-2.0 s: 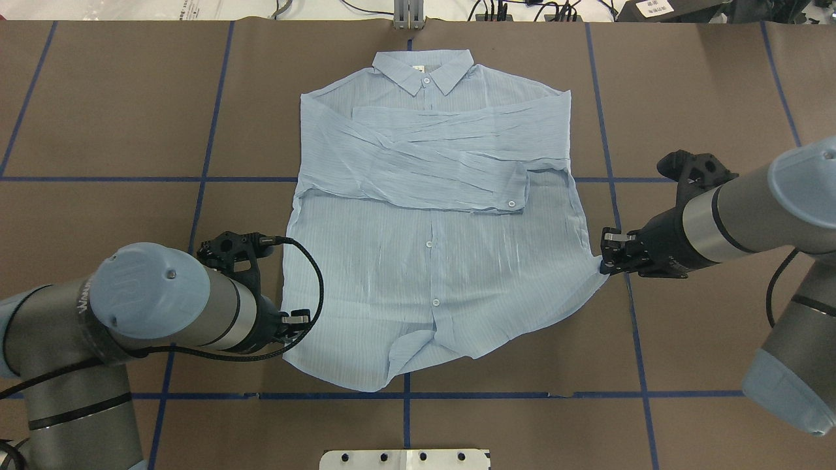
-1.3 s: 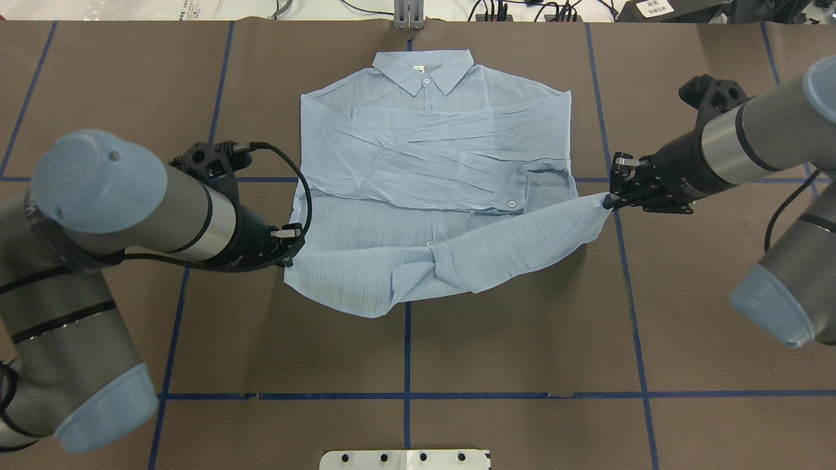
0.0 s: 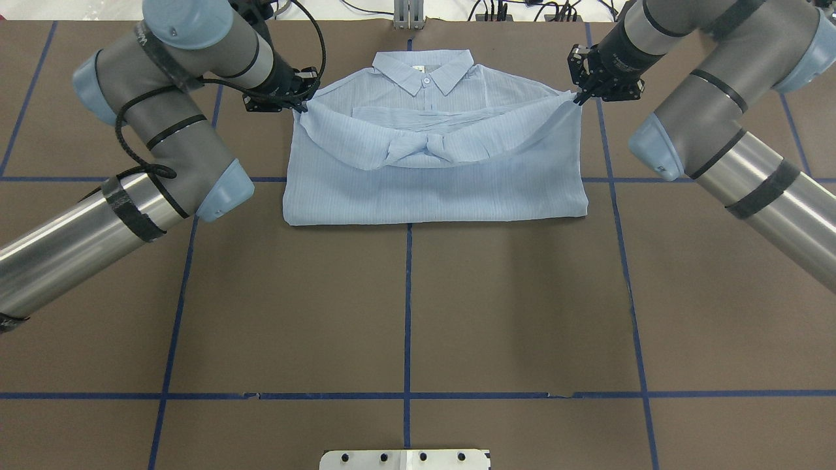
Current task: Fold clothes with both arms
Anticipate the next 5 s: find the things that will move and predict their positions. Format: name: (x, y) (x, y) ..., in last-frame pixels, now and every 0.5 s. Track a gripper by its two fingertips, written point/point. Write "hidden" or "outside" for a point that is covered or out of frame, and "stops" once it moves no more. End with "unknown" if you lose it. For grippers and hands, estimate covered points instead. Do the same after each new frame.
light blue button-up shirt: (435, 146) (435, 143) (435, 141) (435, 141) (435, 141) (435, 141) (435, 141) (435, 141) (435, 141) (435, 141) (459, 163)
robot's left gripper: (307, 101)/(307, 101) (301, 95)/(301, 95) (295, 97)/(295, 97) (296, 95)/(296, 95) (294, 95)/(304, 91) (277, 95)/(317, 81) stops
robot's right gripper: (574, 94)/(575, 94) (576, 82)/(577, 82) (585, 78)/(585, 79) (578, 71)/(578, 71) (570, 71)/(593, 81) (568, 92)/(611, 109) (564, 164)/(607, 176) (559, 187)/(596, 195) (563, 193)/(592, 199) (566, 198)/(587, 203) (576, 202)/(576, 203)

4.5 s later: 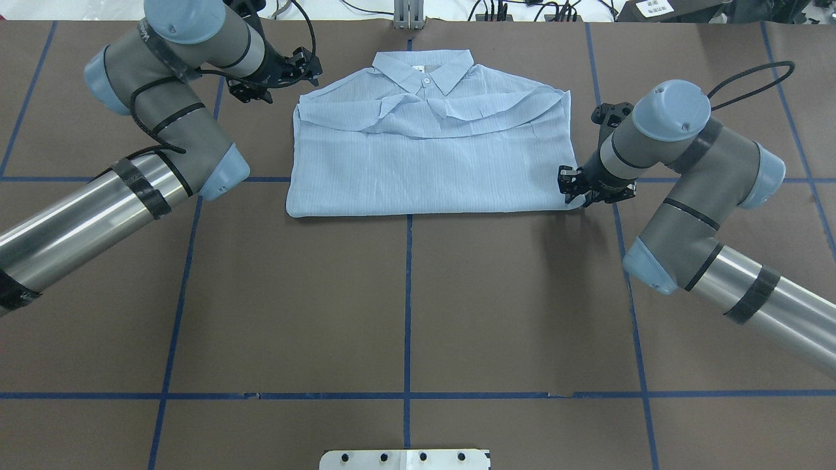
light blue button-up shirt: (435, 141) (460, 164) (485, 187) (505, 230) (524, 280) (534, 305) stops
robot's left gripper: (272, 98)/(314, 82) (272, 97)/(313, 82) (265, 100)/(306, 84) (262, 101)/(304, 84) (262, 104)/(305, 86) (291, 135)/(334, 120) (331, 191)/(374, 176) (349, 237)/(394, 223) (351, 259)/(392, 247) (353, 259)/(389, 249) (358, 258)/(386, 250)
robot's right gripper: (566, 198)/(586, 202) (576, 203)/(576, 203) (626, 255)/(626, 255) (642, 354)/(642, 354) (619, 458)/(626, 457) (566, 395)/(603, 392) (559, 255)/(602, 262) (576, 211)/(619, 223) (577, 209)/(621, 220) stops

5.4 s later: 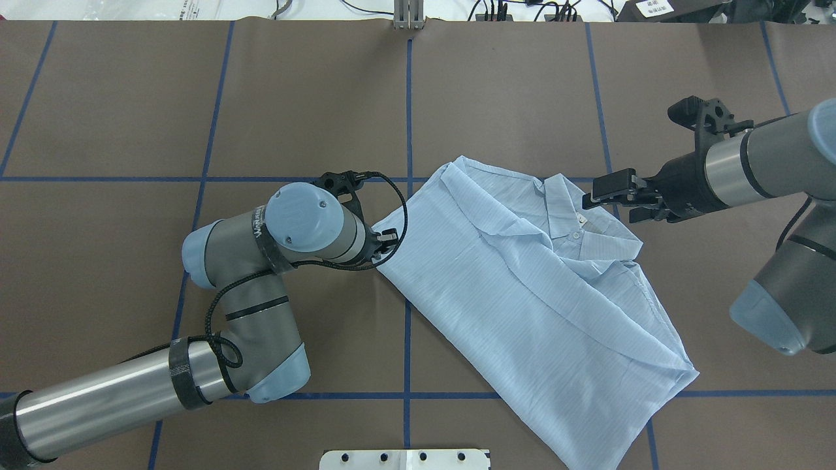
light blue button-up shirt: (534, 305) (520, 295) (506, 284) (482, 261) (458, 237) (445, 225) stops
robot's left gripper: (367, 256)/(381, 252) (373, 242)/(373, 242) (346, 192)/(347, 192) (349, 130)/(350, 130) (352, 99)/(353, 99) (356, 91)/(359, 91) (325, 88)/(362, 80) (278, 114)/(319, 105) (262, 124)/(305, 116) stops
robot's right gripper: (584, 203)/(627, 216) (588, 203)/(632, 216) (591, 202)/(635, 215) (591, 202)/(635, 215) (593, 204)/(636, 217) (589, 203)/(632, 216) (579, 207)/(624, 220) (531, 233)/(580, 240) (477, 282)/(528, 280) (467, 312)/(517, 299) (471, 322)/(518, 305)

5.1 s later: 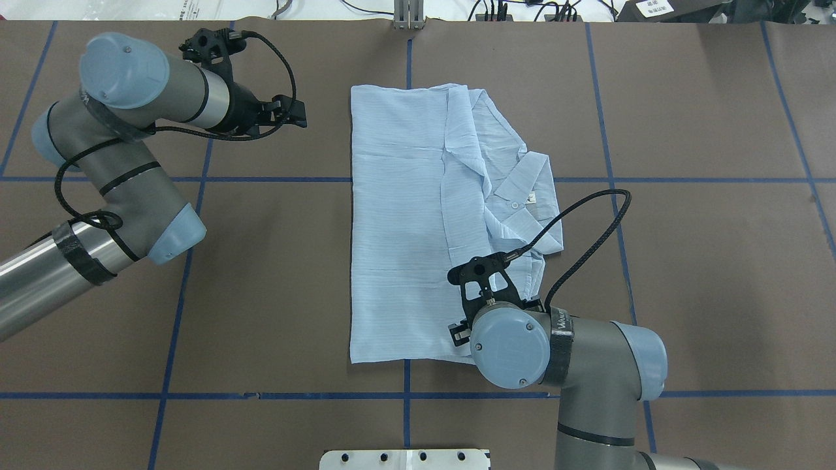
robot's left gripper: (260, 131)/(303, 122) (261, 131)/(304, 122) (262, 131)/(305, 122) (264, 132)/(307, 123) (273, 139)/(316, 130) (276, 141)/(319, 133) (274, 143)/(317, 135) (274, 143)/(316, 135) (274, 143)/(316, 135) (276, 143)/(318, 135) (282, 147)/(325, 139)
robot's right gripper: (471, 323)/(519, 306) (475, 329)/(521, 311) (480, 329)/(525, 308) (495, 323)/(539, 301) (535, 310)/(580, 288) (555, 297)/(602, 274) (493, 265)/(539, 244) (473, 251)/(516, 230) (479, 253)/(521, 232) (490, 252)/(532, 231) (533, 233)/(574, 210)

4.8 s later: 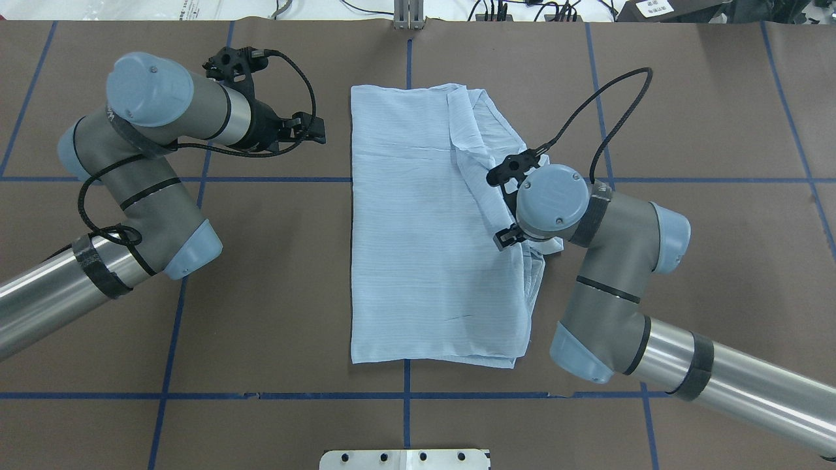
robot's left gripper: (279, 146)/(322, 138) (284, 147)/(327, 138) (295, 155)/(337, 146) (324, 233)/(370, 218) (325, 316)/(372, 299) (333, 364)/(379, 347) (343, 365)/(380, 350) (349, 359)/(383, 345) (352, 358)/(384, 345) (357, 357)/(380, 347) (368, 351)/(371, 350)
robot's right gripper: (512, 239)/(553, 217) (557, 220)/(598, 196) (556, 210)/(599, 187) (565, 227)/(612, 211) (555, 245)/(605, 237) (544, 257)/(595, 251) stops

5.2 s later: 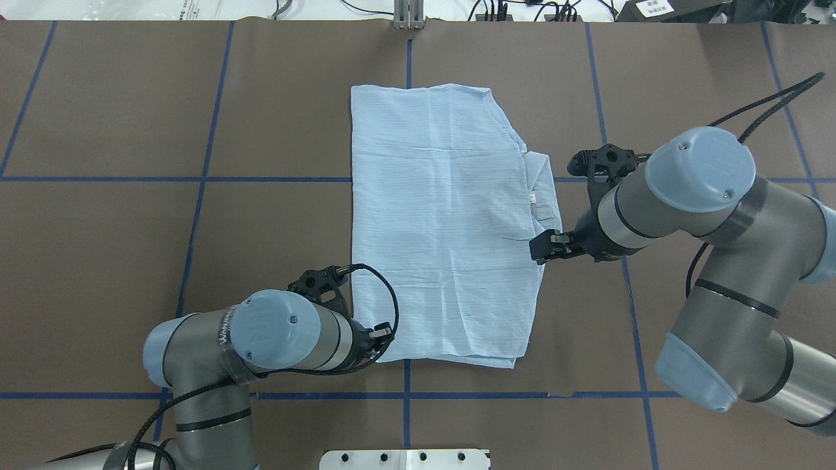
robot's right gripper: (540, 259)/(592, 256) (507, 271)/(560, 284) (475, 306)/(521, 334) (475, 328)/(518, 359) (483, 337)/(525, 368) (485, 350)/(528, 381) (484, 346)/(526, 376) (479, 343)/(522, 374) stops

